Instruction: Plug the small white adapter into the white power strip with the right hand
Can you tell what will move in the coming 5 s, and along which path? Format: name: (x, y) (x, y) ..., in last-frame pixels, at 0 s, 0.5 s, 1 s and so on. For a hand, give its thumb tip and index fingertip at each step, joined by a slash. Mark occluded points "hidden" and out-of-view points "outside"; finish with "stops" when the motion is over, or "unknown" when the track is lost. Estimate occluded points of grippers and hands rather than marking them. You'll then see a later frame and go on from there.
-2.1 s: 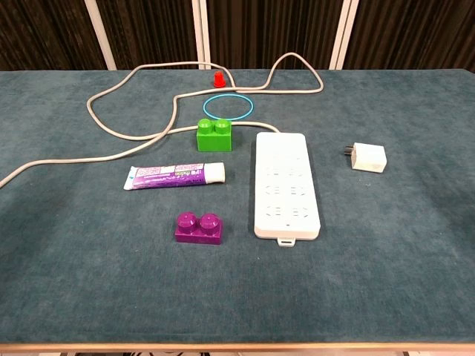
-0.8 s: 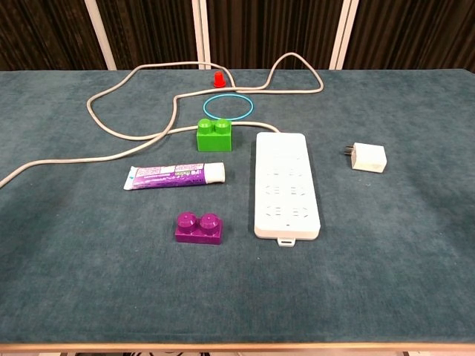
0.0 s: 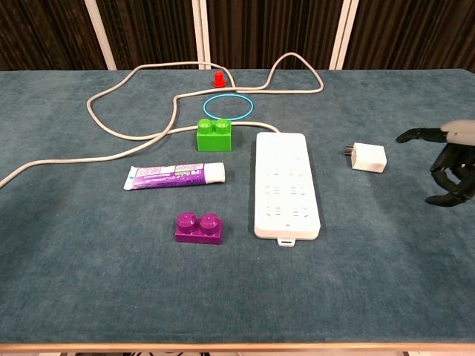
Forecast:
small white adapter: (368, 157) (368, 157) (368, 157) (367, 158) (368, 159) (373, 164) (378, 170) (374, 169) stops
right robot hand: (427, 200)/(397, 140) (401, 202)/(377, 146) (393, 202)/(370, 148) (389, 206)/(366, 150) (394, 206)/(368, 156) (408, 206)/(378, 172) (423, 214)/(391, 187) (427, 208)/(394, 180) (471, 166)/(439, 139) (448, 147)/(423, 93) (425, 154)/(398, 111)

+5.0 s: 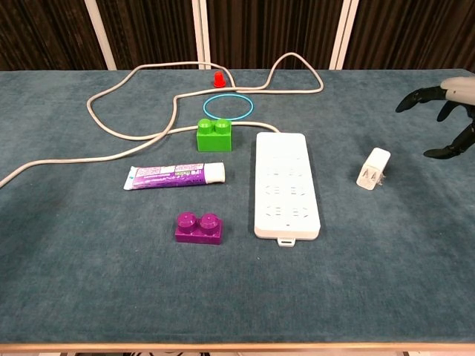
small white adapter: (373, 169) (373, 169) (373, 169) (373, 169) (371, 170) (367, 171) (364, 176) (361, 182) stops
right robot hand: (425, 154)/(398, 111) (410, 167)/(385, 132) (410, 173)/(388, 145) (410, 178)/(390, 153) (403, 178)/(383, 153) (397, 177)/(377, 153) (395, 176)/(371, 147) (397, 174)/(367, 136) (408, 150)/(371, 104) (390, 180)/(353, 138) (384, 185)/(353, 151)

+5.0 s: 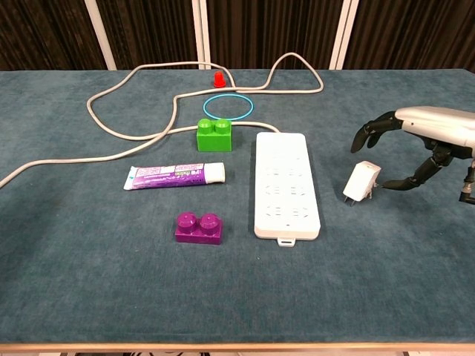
small white adapter: (361, 182) (361, 182) (361, 182) (361, 182) (361, 182) (371, 173) (392, 139) (395, 109) (373, 94) (347, 99) (336, 102)
right robot hand: (384, 185)/(353, 151) (379, 190)/(353, 162) (369, 188)/(347, 162) (366, 190)/(349, 171) (364, 191)/(350, 173) (372, 182)/(361, 163) (391, 148)/(383, 128) (392, 117)/(389, 94) (369, 103)/(370, 77) (341, 108)/(343, 83) (329, 111)/(329, 85)

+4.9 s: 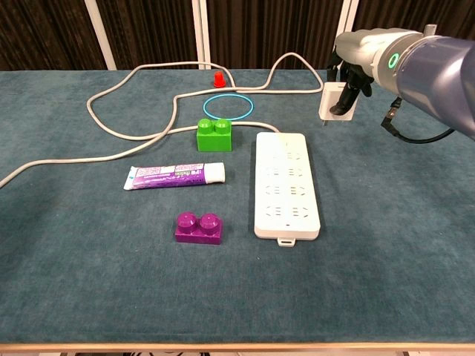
small white adapter: (338, 102) (327, 103) (321, 108) (316, 111) (309, 118) (308, 123) (306, 128) (307, 131) (307, 134) (305, 135) (306, 138)
right robot hand: (332, 111)/(331, 85) (320, 111)/(321, 85) (313, 116)/(314, 90) (309, 119)/(308, 94) (303, 127)/(302, 101) (301, 132)/(301, 106) (300, 137)/(300, 111) (300, 140)/(300, 115) (301, 143)/(300, 117) (299, 144)/(298, 119) (299, 147)/(298, 121)

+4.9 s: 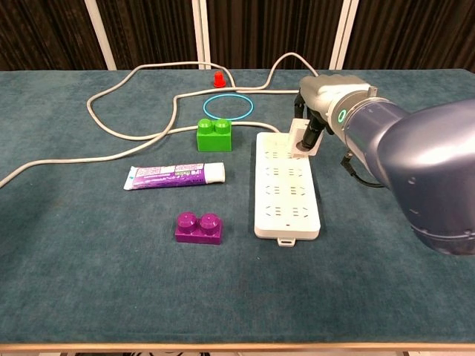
small white adapter: (306, 137) (307, 140) (303, 140) (302, 142) (301, 142) (300, 142) (301, 143) (300, 144) (295, 145) (290, 147) (286, 147)
white power strip: (286, 188) (286, 188) (286, 188) (286, 188) (286, 188) (285, 188) (285, 188) (285, 188) (282, 189) (281, 190) (277, 192)
right robot hand: (299, 146)/(298, 121) (298, 148)/(298, 123) (296, 150)/(294, 124) (296, 152)/(293, 126) (296, 153)/(292, 127) (295, 155)/(291, 127) (295, 157)/(290, 129) (295, 158)/(288, 131) (292, 160)/(283, 133) (287, 164)/(278, 136) (283, 163)/(272, 138)

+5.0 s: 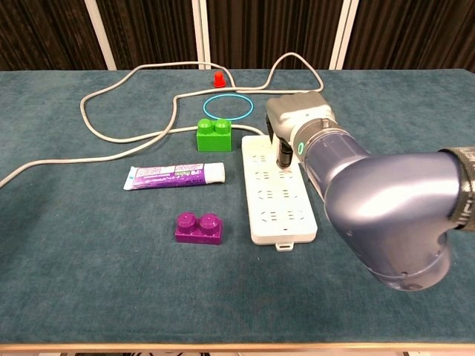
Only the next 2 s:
small white adapter: (286, 147) (290, 142) (299, 143) (298, 147) (297, 148)
right robot hand: (283, 163)/(272, 138) (283, 156)/(275, 132) (291, 155)/(283, 132) (311, 141)/(294, 99) (397, 124)/(375, 61)

